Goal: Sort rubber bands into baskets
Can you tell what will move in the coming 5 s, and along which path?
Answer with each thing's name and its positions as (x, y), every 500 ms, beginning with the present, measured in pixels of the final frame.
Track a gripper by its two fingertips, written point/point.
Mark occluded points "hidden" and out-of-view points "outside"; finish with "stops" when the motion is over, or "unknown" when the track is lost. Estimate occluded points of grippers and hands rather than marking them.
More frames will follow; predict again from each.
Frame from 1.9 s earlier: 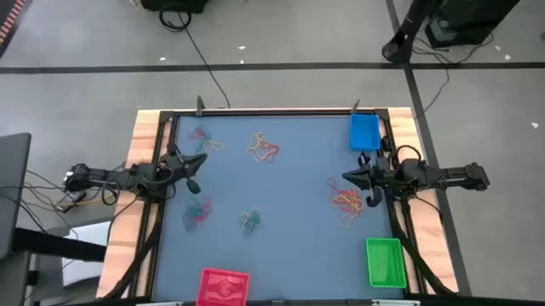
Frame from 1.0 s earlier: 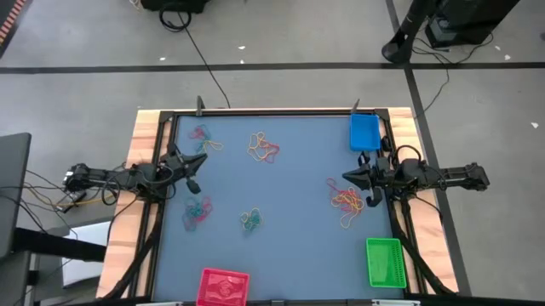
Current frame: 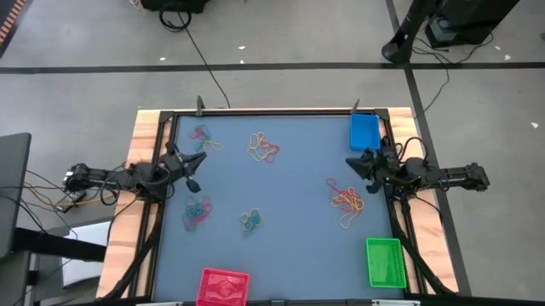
robot's left gripper: (206, 154)/(207, 155) (206, 153)/(206, 154) (203, 141)/(205, 143) (207, 134)/(213, 137) (203, 153)/(208, 157) (192, 185)/(196, 190) (192, 194)/(194, 199) (191, 197)/(193, 199) (193, 192)/(194, 192) (201, 192)/(201, 192) (209, 226)/(209, 226)
robot's right gripper: (346, 159)/(346, 158) (351, 143)/(351, 142) (334, 155)/(334, 154) (323, 166)/(324, 165) (319, 184)/(320, 182) (317, 189)/(317, 187) (317, 189)/(317, 187) (317, 189)/(317, 187) (316, 186)/(316, 185) (317, 182)/(317, 181) (317, 181)/(318, 179)

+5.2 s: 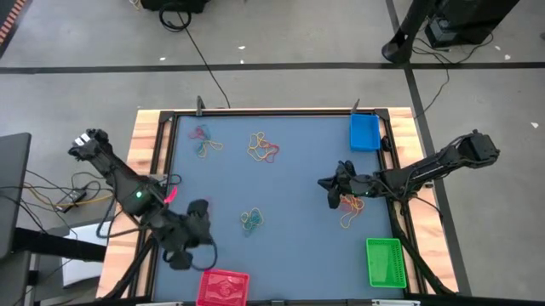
pink plastic basket: (223, 288) (223, 288) (223, 288) (223, 285) (222, 280) (222, 272) stops
robot's left gripper: (213, 244)/(213, 244) (217, 269)/(217, 270) (217, 281)/(217, 282) (224, 276)/(222, 282) (222, 270)/(220, 276) (217, 261)/(215, 267) (203, 220)/(204, 225) (193, 199)/(196, 203) (193, 203)/(196, 207) (195, 203)/(198, 207) (198, 206)/(200, 210)

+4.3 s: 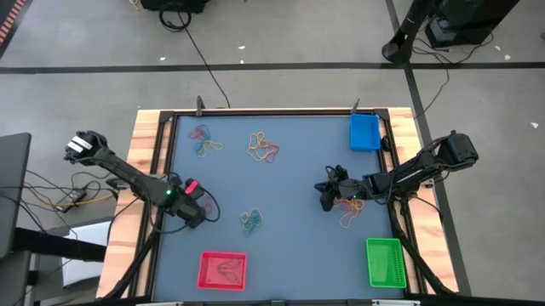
robot's left gripper: (192, 200)/(194, 204) (200, 207)/(202, 211) (197, 205)/(199, 209) (203, 208)/(203, 208) (219, 211)/(219, 212) (221, 233)/(221, 233) (222, 256)/(222, 257) (218, 272)/(217, 273) (220, 268)/(220, 269) (220, 270)/(220, 271) (211, 221)/(212, 227)

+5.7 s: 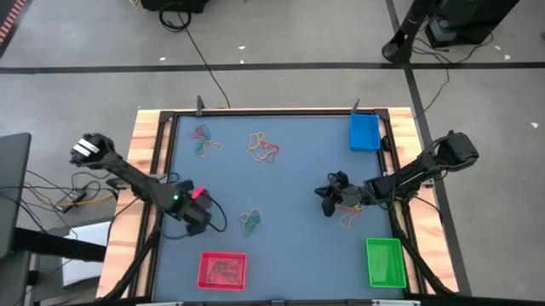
robot's left gripper: (198, 206)/(199, 211) (198, 208)/(199, 213) (203, 203)/(203, 204) (216, 208)/(216, 208) (222, 241)/(222, 241) (216, 276)/(216, 276) (222, 254)/(221, 256) (233, 224)/(233, 233) (243, 218)/(242, 225) stops

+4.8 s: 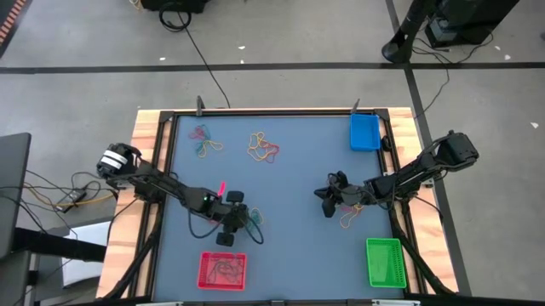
green rubber band: (251, 222) (251, 222) (247, 228) (242, 235) (235, 245) (225, 257) (219, 264) stops
green rubber band: (250, 226) (250, 226) (248, 231) (249, 236) stops
robot's left gripper: (244, 219)/(243, 226) (247, 219)/(247, 220) (247, 224)/(247, 224) (237, 239)/(237, 239) (230, 247)/(230, 247) (218, 264)/(218, 264) (214, 264)/(213, 266) (215, 248)/(214, 257) (218, 246)/(219, 254) stops

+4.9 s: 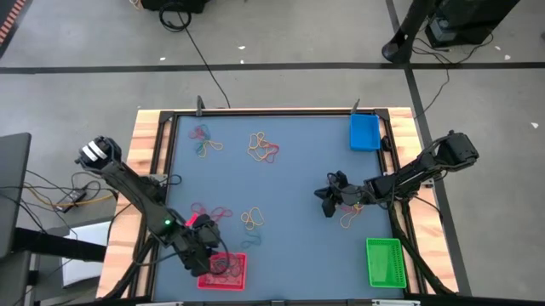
robot's left gripper: (218, 248)/(218, 253) (218, 251)/(218, 255) (217, 253)/(217, 253) (220, 257)/(220, 257) (215, 273)/(215, 273) (218, 213)/(219, 222) (212, 154)/(216, 160) (200, 144)/(205, 147) (195, 144)/(200, 146) stops

